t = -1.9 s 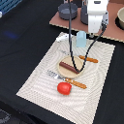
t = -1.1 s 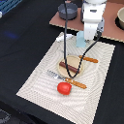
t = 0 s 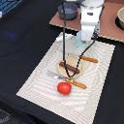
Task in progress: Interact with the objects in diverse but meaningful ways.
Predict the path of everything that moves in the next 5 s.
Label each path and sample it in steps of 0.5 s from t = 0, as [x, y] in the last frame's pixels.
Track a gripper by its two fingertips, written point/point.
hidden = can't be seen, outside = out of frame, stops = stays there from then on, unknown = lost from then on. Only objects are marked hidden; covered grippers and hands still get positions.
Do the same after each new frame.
light blue milk carton: [81, 39] [81, 39] [81, 38] [81, 38] [75, 37] [65, 38] [54, 47] [39, 62] [34, 73] [34, 79] [35, 83]
gripper: [83, 38]/[84, 27] [81, 38]/[82, 27] [81, 36]/[82, 30] [82, 36]/[82, 29] [77, 33]/[78, 26] [66, 34]/[68, 27] [53, 46]/[57, 38] [38, 59]/[43, 50] [30, 71]/[37, 61] [31, 78]/[37, 68] [31, 83]/[37, 73]

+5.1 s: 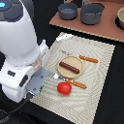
red tomato: [64, 88] [64, 88] [64, 88] [64, 88] [64, 88] hidden hidden hidden hidden [76, 51] [84, 39]
gripper: [30, 84]/[37, 74] [30, 88]/[41, 71] [38, 80]/[50, 62] [50, 78]/[62, 60] [58, 84]/[70, 67] [59, 91]/[70, 75] [55, 94]/[65, 79] [55, 92]/[62, 83] [59, 88]/[65, 79] [70, 63]/[75, 53] [81, 36]/[83, 28]

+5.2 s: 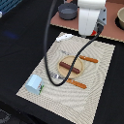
red tomato: [89, 31] [84, 26] [84, 31] [84, 35] [83, 39] [83, 42] stops
gripper: [83, 31]/[84, 23] [80, 29]/[79, 22] [78, 33]/[75, 27] [80, 38]/[77, 32] [81, 43]/[78, 36] [83, 44]/[78, 35] [89, 32]/[81, 22] [83, 28]/[74, 20] [72, 32]/[64, 22] [66, 33]/[59, 24] [70, 33]/[63, 24]

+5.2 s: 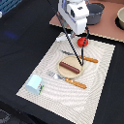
white tube: [65, 37] [65, 37] [65, 37] [65, 39] [66, 38] [66, 24] [69, 16] [74, 16] [75, 21] [72, 33] [69, 47]
gripper: [70, 33]/[63, 24] [69, 36]/[63, 26] [68, 41]/[62, 31] [67, 42]/[62, 34] [66, 41]/[64, 38] [66, 25]/[64, 22] [70, 13]/[67, 11] [75, 13]/[72, 10] [76, 18]/[73, 15] [72, 31]/[69, 27] [68, 44]/[66, 39]

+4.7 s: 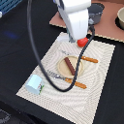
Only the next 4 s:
white tube: [71, 38] [67, 53] hidden hidden [59, 89] [60, 96] [60, 96] [60, 92] [61, 91]
gripper: [70, 36]/[68, 32] [67, 50]/[65, 45] [65, 67]/[64, 61] [58, 79]/[59, 72] [57, 86]/[59, 80] [57, 95]/[62, 90] [57, 94]/[62, 88] [56, 83]/[61, 77] [59, 86]/[63, 80]

